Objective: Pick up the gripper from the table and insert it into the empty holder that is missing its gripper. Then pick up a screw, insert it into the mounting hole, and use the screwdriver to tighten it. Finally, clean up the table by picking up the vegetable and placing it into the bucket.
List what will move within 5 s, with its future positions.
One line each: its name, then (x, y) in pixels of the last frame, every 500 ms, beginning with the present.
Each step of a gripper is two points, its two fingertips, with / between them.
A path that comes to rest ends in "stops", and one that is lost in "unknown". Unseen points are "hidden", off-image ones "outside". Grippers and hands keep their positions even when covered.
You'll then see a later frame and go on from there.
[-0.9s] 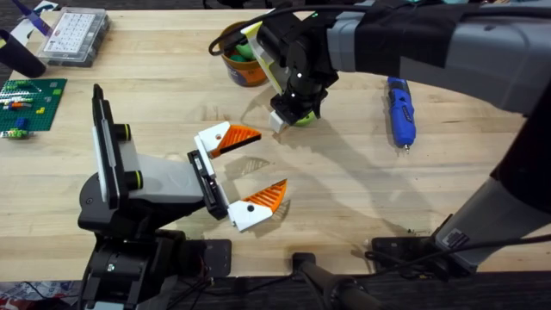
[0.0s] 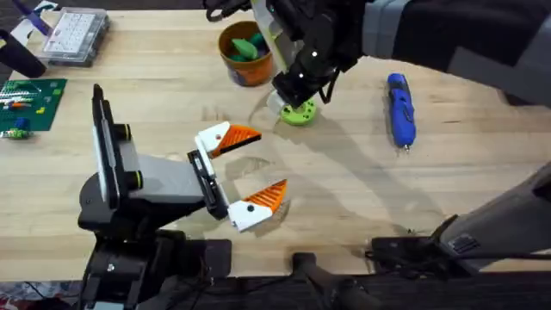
right gripper: (282, 106)/(298, 95) (283, 108)/(299, 96) (284, 109)/(300, 98) (284, 111)/(299, 100) (283, 113)/(298, 102) (283, 113)/(296, 104) (285, 111)/(294, 105) (288, 109)/(291, 107) (288, 109)/(291, 107) (288, 103)/(292, 101) (292, 74)/(296, 71)

